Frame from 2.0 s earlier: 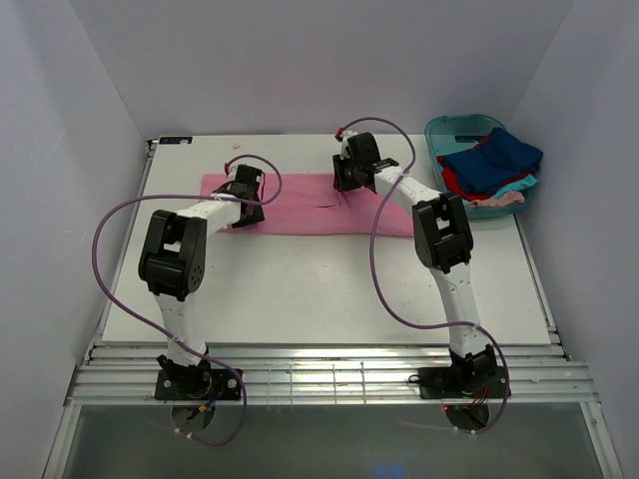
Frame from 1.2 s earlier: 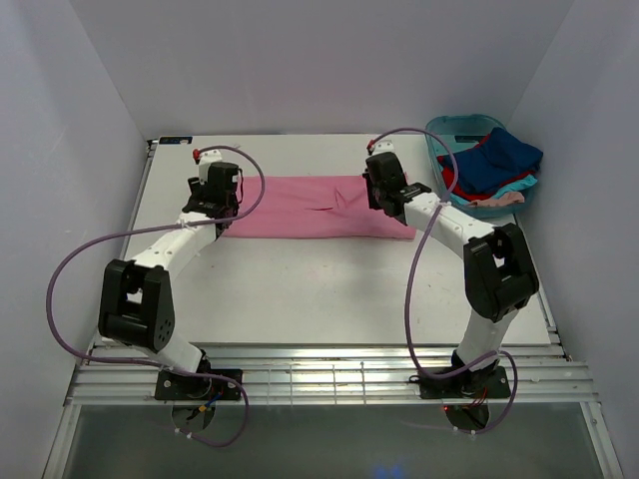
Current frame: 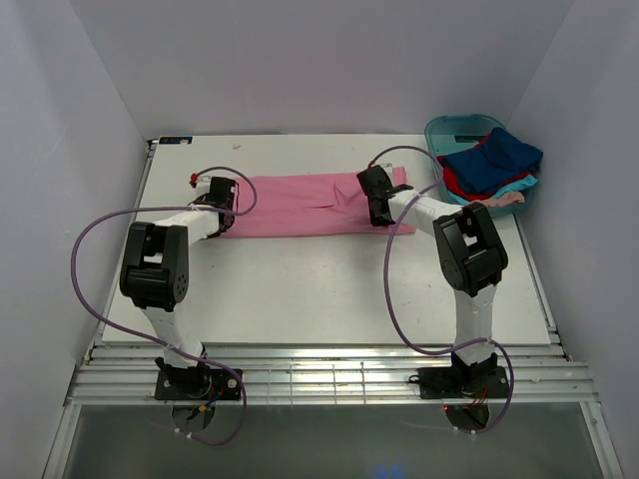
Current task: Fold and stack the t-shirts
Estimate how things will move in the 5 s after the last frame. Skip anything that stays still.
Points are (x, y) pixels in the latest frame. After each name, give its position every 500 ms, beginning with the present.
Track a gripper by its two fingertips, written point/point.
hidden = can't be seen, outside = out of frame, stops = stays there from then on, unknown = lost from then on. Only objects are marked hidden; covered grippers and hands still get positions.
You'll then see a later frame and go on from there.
pink t-shirt: (307, 205) (307, 205) (305, 202) (297, 202) (303, 212) (314, 235) (322, 246) stops
robot's left gripper: (198, 235)/(199, 234) (200, 229)/(200, 229) (203, 231)/(203, 231) (222, 258)/(222, 258) (261, 290)/(261, 290) (305, 325)/(305, 325) (325, 340)/(325, 340) (374, 306)/(376, 307) (341, 299)/(341, 299) (326, 309)/(326, 309) (335, 309)/(335, 309)
robot's right gripper: (388, 220)/(388, 220) (387, 220)/(388, 220) (386, 214)/(387, 214) (376, 191)/(377, 191) (375, 185)/(376, 185) (375, 181)/(376, 181) (367, 175)/(370, 175) (379, 161)/(387, 162) (374, 181)/(374, 181) (367, 219)/(368, 219) (363, 209)/(364, 209)

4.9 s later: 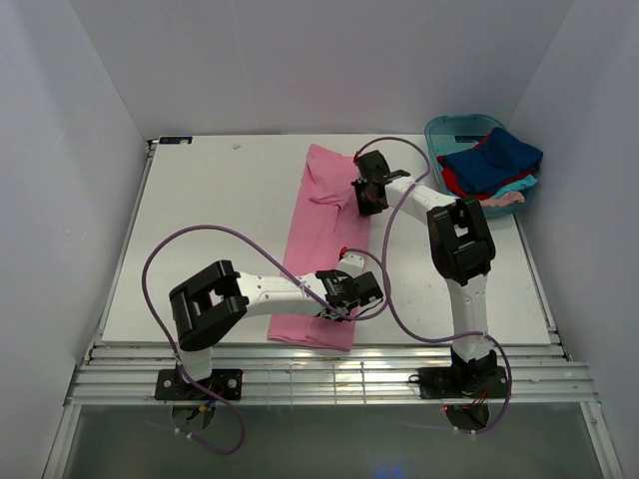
pink t-shirt: (326, 249) (326, 241) (324, 239) stops
robot's left gripper: (332, 311)/(332, 311) (345, 298)/(345, 298) (342, 296)/(342, 296) (337, 296)/(337, 296) (324, 270)/(347, 274) (265, 296)/(292, 294) (266, 312)/(292, 308) (270, 317)/(294, 313) (272, 317)/(289, 314) (277, 317)/(284, 316) (292, 312)/(292, 312)
robot's right gripper: (366, 212)/(366, 212) (357, 199)/(358, 198) (357, 197)/(357, 197) (357, 197)/(357, 197) (369, 191)/(386, 187) (361, 267)/(384, 261) (345, 302)/(367, 297) (344, 325)/(365, 319) (344, 331)/(357, 328) (350, 328)/(354, 327) (353, 319)/(354, 318)

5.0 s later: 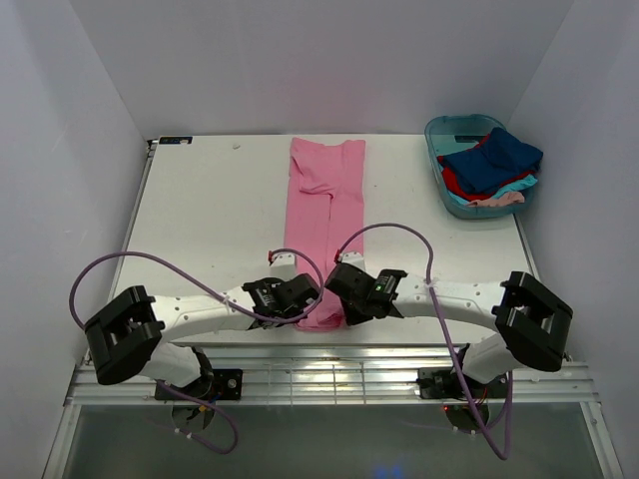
pink t-shirt: (324, 234) (326, 221) (323, 209) (324, 200) (324, 195) (324, 192) (324, 188) (326, 188) (326, 192) (330, 209) (335, 218)
robot's left gripper: (294, 310)/(294, 310) (285, 280)/(285, 280) (294, 236)/(294, 236) (292, 209)/(292, 209) (293, 191)/(293, 191) (268, 182)/(290, 177) (329, 208)/(329, 208) (326, 220)/(326, 220) (327, 229)/(327, 229) (339, 253)/(339, 253) (346, 261)/(347, 261)
robot's right gripper: (351, 316)/(352, 316) (343, 279)/(344, 278) (347, 251)/(348, 251) (350, 217)/(351, 216) (353, 198)/(354, 197) (351, 188)/(372, 180) (346, 176)/(347, 176) (333, 191)/(333, 191) (339, 201)/(340, 201) (357, 190)/(358, 190) (370, 192)/(383, 188)

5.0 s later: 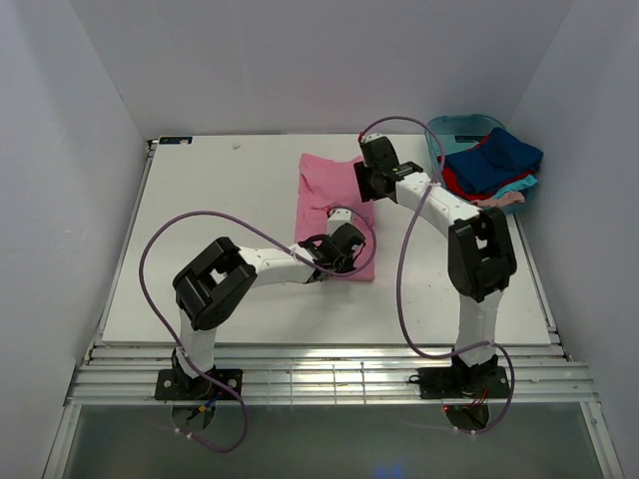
pink t-shirt: (335, 219) (335, 219) (334, 219) (334, 219) (333, 220) (333, 220) (333, 225) (333, 239) (336, 242) (338, 224) (338, 215)
robot's left gripper: (344, 261)/(347, 261) (299, 262)/(324, 262) (283, 274)/(307, 273) (271, 265)/(295, 262) (266, 264)/(290, 261) (274, 266)/(295, 264) (289, 265)/(291, 265) (300, 288)/(300, 288) (305, 276)/(305, 276) (297, 238)/(297, 238) (306, 203)/(306, 203)
robot's right gripper: (368, 193)/(385, 188) (359, 250)/(386, 243) (356, 272)/(382, 267) (349, 275)/(374, 271) (346, 276)/(370, 271) (345, 277)/(367, 273) (352, 277)/(360, 275) (359, 293)/(360, 293) (359, 281)/(360, 280) (363, 236)/(365, 236) (365, 208)/(367, 207)

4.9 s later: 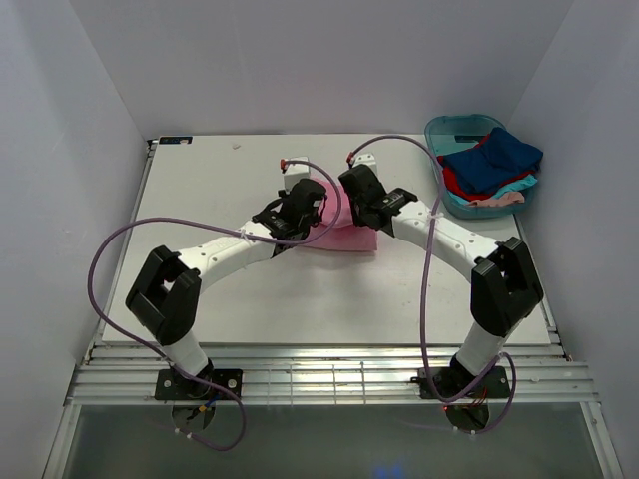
pink t-shirt: (338, 216) (338, 210) (337, 201) (337, 192) (337, 191) (337, 191) (337, 191) (340, 192) (343, 193) (342, 197) (316, 200)
robot's left gripper: (305, 206)/(305, 206) (307, 193)/(307, 193) (307, 184)/(307, 184) (289, 155)/(314, 148) (287, 173)/(311, 167) (280, 188)/(303, 183) (288, 184)/(307, 176) (293, 193)/(312, 183) (314, 195)/(332, 186) (331, 195)/(334, 194) (303, 196)/(305, 195)
robot's right gripper: (366, 212)/(367, 212) (364, 192)/(365, 192) (363, 186)/(364, 186) (356, 158)/(385, 155) (362, 162)/(363, 161) (351, 200)/(351, 200) (351, 200)/(352, 200) (352, 200)/(353, 200) (354, 202)/(355, 202) (355, 208)/(356, 208) (361, 209)/(369, 207)

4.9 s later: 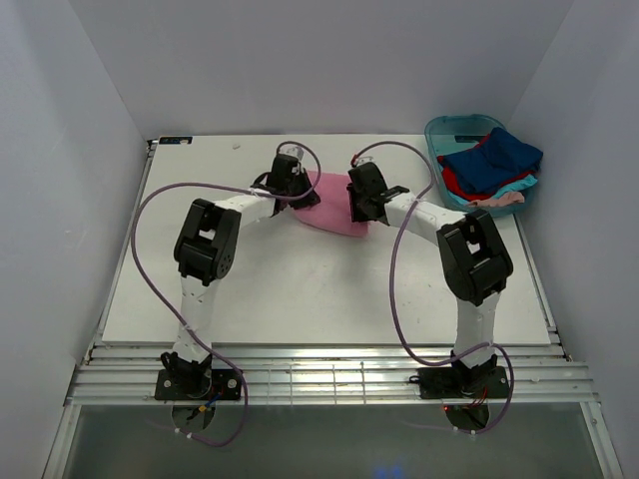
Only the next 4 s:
pink t-shirt: (332, 203) (269, 193) (215, 179) (194, 169) (196, 171) (197, 181) (191, 191) (182, 196) (181, 197)
robot's left gripper: (316, 199)/(318, 198) (244, 177)/(247, 176) (202, 166)/(205, 165) (179, 152)/(182, 151) (182, 149)/(185, 148) (186, 162)/(189, 161) (165, 184)/(173, 181) (123, 187)/(143, 179) (171, 159)/(190, 152)
robot's right gripper: (358, 213)/(366, 211) (366, 202)/(375, 201) (364, 210)/(373, 208) (362, 212)/(370, 210) (359, 213)/(368, 211) (358, 213)/(367, 212) (358, 214)/(367, 213) (356, 216)/(372, 213) (362, 221)/(379, 218)

